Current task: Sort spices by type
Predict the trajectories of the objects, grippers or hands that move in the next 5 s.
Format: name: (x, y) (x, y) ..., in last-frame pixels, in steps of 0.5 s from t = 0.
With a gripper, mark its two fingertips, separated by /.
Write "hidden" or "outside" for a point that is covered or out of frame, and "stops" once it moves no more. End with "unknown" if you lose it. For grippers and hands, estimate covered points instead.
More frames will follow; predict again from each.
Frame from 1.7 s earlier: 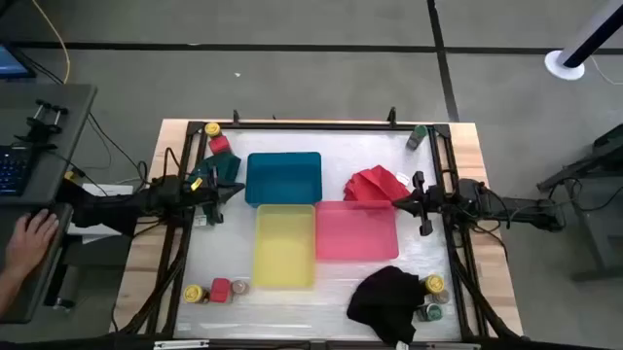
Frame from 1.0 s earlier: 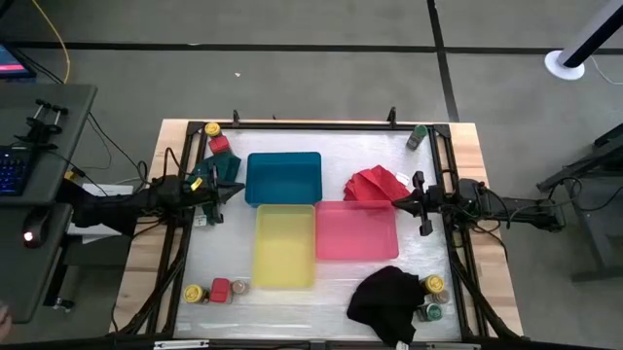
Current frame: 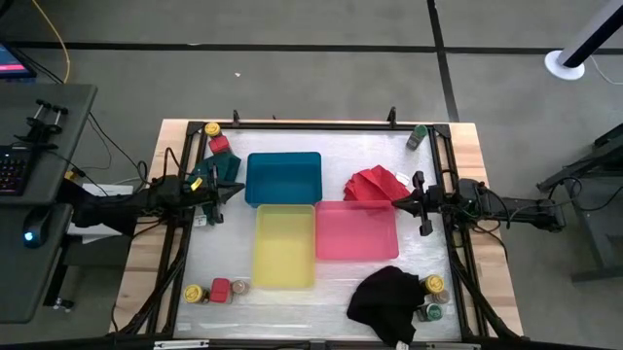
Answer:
robot's right gripper: (391, 203)/(391, 203) (391, 203)/(391, 203) (391, 203)/(391, 203) (391, 203)/(391, 203) (391, 203)/(391, 203) (391, 203)/(391, 203) (391, 203)/(391, 203) (391, 203)/(391, 203) (400, 194)/(400, 194) (411, 133)/(411, 133) (411, 126)/(424, 125)

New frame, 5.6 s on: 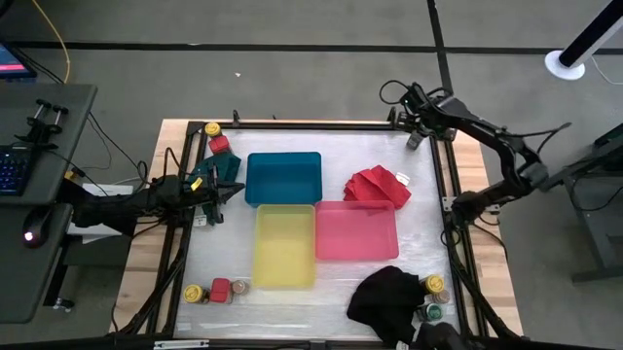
green-lidded spice jar: (417, 137) (417, 137) (416, 137) (403, 153) (387, 173) hidden hidden hidden hidden hidden hidden
robot's right gripper: (413, 129)/(429, 134) (412, 130)/(426, 138) (409, 130)/(423, 139) (413, 138)/(424, 141) (386, 137)/(396, 134) (387, 217)/(393, 207) (376, 226)/(379, 214) (376, 226)/(375, 214) (375, 229)/(373, 215) (377, 225)/(377, 212) (378, 225)/(378, 211)

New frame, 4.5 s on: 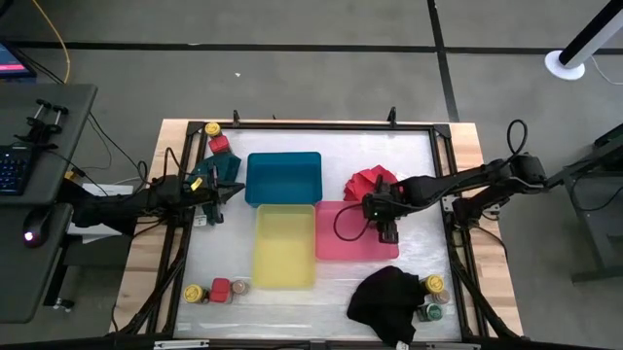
robot's right gripper: (377, 225)/(377, 212) (378, 225)/(378, 211) (384, 226)/(384, 213) (382, 224)/(380, 210) (381, 225)/(379, 212) (377, 224)/(377, 211) (378, 224)/(379, 211) (378, 224)/(379, 211) (381, 227)/(381, 207) (381, 219)/(385, 199) (399, 244)/(413, 228)

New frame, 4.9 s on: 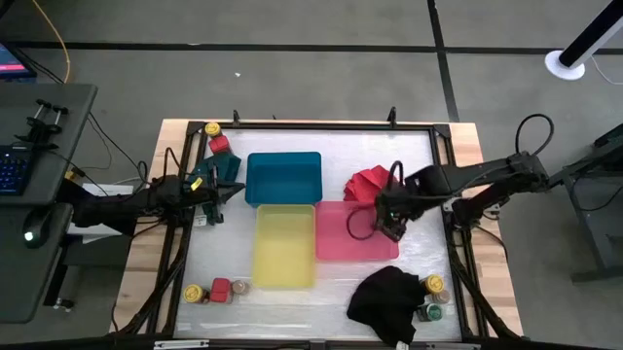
yellow-lidded spice jar: (430, 285) (430, 285) (430, 285) (413, 267) (395, 249) (373, 228) (333, 193) (305, 165) (321, 167) (327, 167) (328, 164)
teal tray: (283, 178) (283, 178) (283, 178) (283, 178) (283, 178) (283, 178) (283, 178) (286, 177) (296, 173) stops
robot's right gripper: (391, 230)/(404, 213) (419, 275)/(439, 265) (426, 284)/(444, 272) (427, 291)/(445, 280) (431, 287)/(444, 279) (364, 227)/(377, 222) (301, 176)/(310, 166) (309, 166)/(317, 156) (328, 167)/(335, 156) (332, 169)/(339, 158) (327, 170)/(336, 155)

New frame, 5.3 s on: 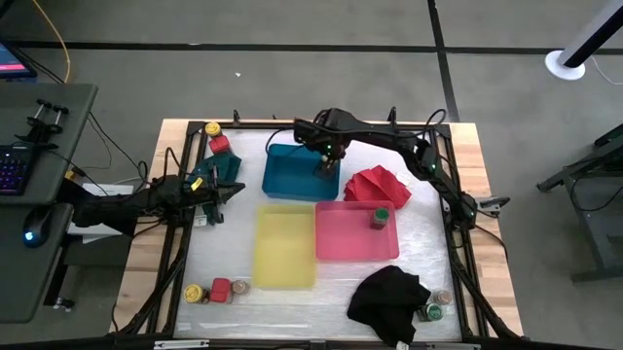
red-lidded square spice container: (221, 291) (221, 291) (221, 291) (221, 291) (221, 291) (221, 291) (221, 291) (221, 291) hidden (225, 259) (225, 259)
robot's left gripper: (244, 186)/(244, 186) (244, 186)/(244, 186) (244, 186)/(244, 186) (233, 173)/(233, 173) (251, 191)/(251, 191) (217, 289)/(217, 289) (221, 293)/(221, 293) (219, 293)/(219, 293) (225, 255)/(225, 255) (230, 237)/(230, 237) (207, 242)/(214, 246)
robot's right gripper: (331, 168)/(339, 153) (331, 168)/(341, 152) (389, 218)/(403, 204) (391, 226)/(405, 217) (390, 225)/(400, 212) (389, 223)/(400, 210) (388, 219)/(399, 205) (388, 219)/(399, 205) (388, 218)/(399, 204) (387, 217)/(399, 203) (386, 211)/(398, 198)

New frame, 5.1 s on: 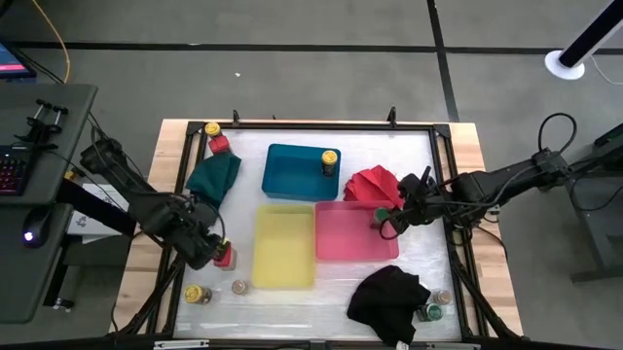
red-lidded square spice container: (225, 259) hidden hidden hidden hidden (251, 221) hidden hidden hidden (274, 219) (274, 219)
robot's left gripper: (208, 242)/(218, 247) (212, 253)/(233, 255) (211, 252)/(233, 252) (212, 254)/(233, 253) (212, 248)/(224, 250) (232, 210)/(239, 220) (279, 221)/(275, 233) (279, 209)/(278, 220) (280, 205)/(278, 222) (274, 189)/(276, 204) (225, 144)/(225, 144)

